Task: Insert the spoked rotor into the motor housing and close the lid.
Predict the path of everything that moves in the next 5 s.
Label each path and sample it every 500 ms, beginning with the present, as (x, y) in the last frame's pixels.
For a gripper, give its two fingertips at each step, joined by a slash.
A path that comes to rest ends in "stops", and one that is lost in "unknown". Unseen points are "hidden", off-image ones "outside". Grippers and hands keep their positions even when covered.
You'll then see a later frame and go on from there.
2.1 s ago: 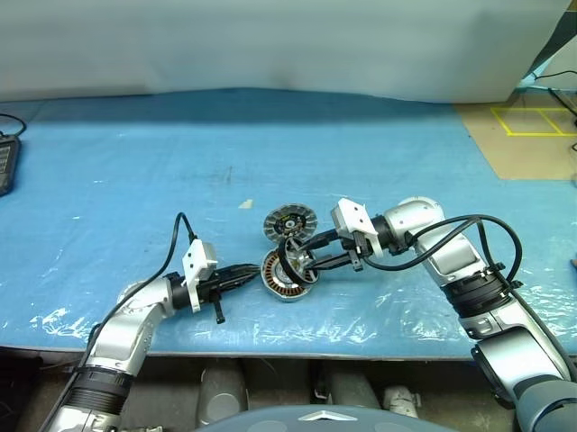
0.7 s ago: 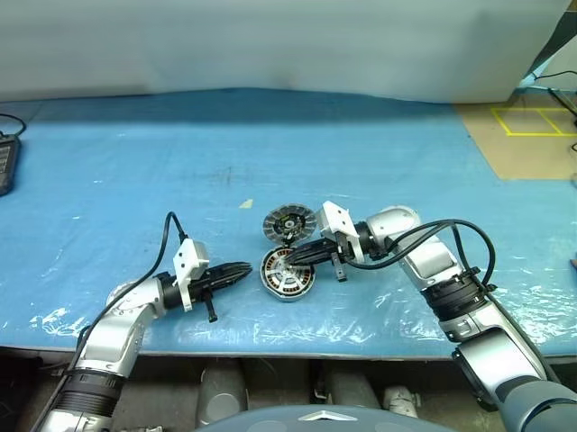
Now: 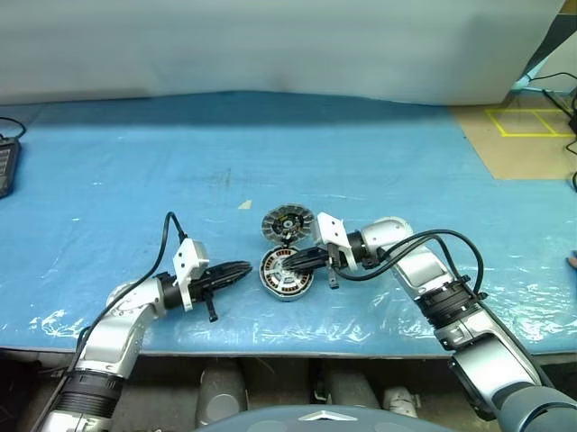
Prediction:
round silver motor lid: (288, 224) (288, 224) (287, 224) (286, 225) (284, 248) (283, 265) (283, 269) stops
right gripper: (281, 263)/(283, 266) (308, 235)/(309, 239) (323, 204)/(323, 208) (294, 199)/(295, 203) (282, 237)/(283, 242) (279, 261)/(281, 265) (280, 260)/(281, 269) (277, 235)/(276, 271) (275, 240)/(276, 279) (274, 245)/(277, 286) (274, 251)/(278, 286)

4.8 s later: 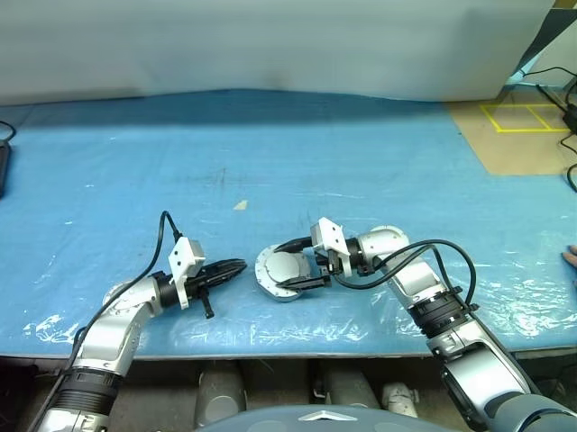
round silver motor lid: (282, 270) (287, 272) (289, 272) (289, 272) (289, 272) (290, 272) (290, 272) (291, 272) (295, 275) stops
round motor housing: (284, 274) (287, 275) (289, 275) (289, 275) (289, 275) (290, 275) (290, 275) (291, 275) (295, 279) stops
left gripper: (244, 261)/(246, 266) (245, 260)/(247, 265) (245, 260)/(247, 265) (246, 260)/(248, 265) (248, 248)/(249, 253) (253, 253)/(254, 258) (265, 269)/(266, 273) (273, 275)/(274, 280) (277, 276)/(277, 280) stops
right gripper: (273, 250)/(276, 285) (276, 252)/(281, 288) (278, 253)/(285, 288) (278, 253)/(285, 288) (278, 255)/(285, 289) (278, 255)/(285, 290) (278, 255)/(286, 289) (280, 248)/(286, 288) (298, 236)/(298, 274) (319, 238)/(317, 258) (321, 266)/(326, 271)

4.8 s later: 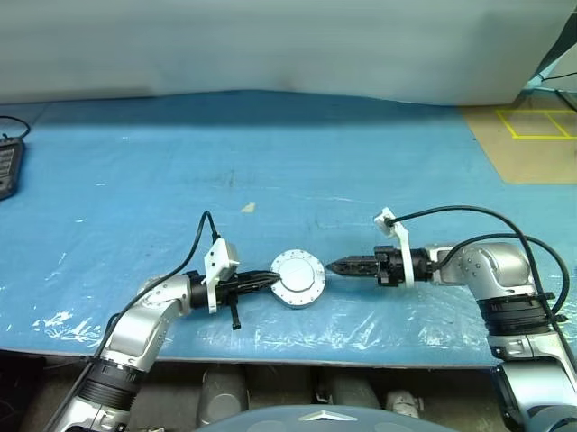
round silver motor lid: (298, 276) (296, 275) (295, 273) (294, 244) (295, 172) (279, 164) (269, 175) (251, 181) (201, 166) (184, 171) (187, 173)
round motor housing: (298, 281) (296, 279) (295, 277) (294, 250) (295, 178) (279, 169) (269, 180) (251, 186) (201, 170) (184, 175) (188, 177)
left gripper: (280, 274)/(280, 279) (278, 274)/(278, 279) (274, 270)/(274, 274) (257, 231)/(256, 235) (264, 203)/(262, 212) (274, 181)/(270, 194) (277, 170)/(272, 188) (261, 166)/(258, 184) (205, 151)/(206, 167) (181, 155)/(185, 172) (185, 140)/(213, 142)
right gripper: (326, 266)/(330, 269) (313, 266)/(319, 275) (309, 262)/(316, 273) (311, 235)/(315, 248) (316, 169)/(315, 183) (302, 161)/(300, 176) (292, 171)/(293, 183) (303, 166)/(305, 177) (321, 153)/(324, 163) (318, 154)/(323, 165) (326, 156)/(330, 166)

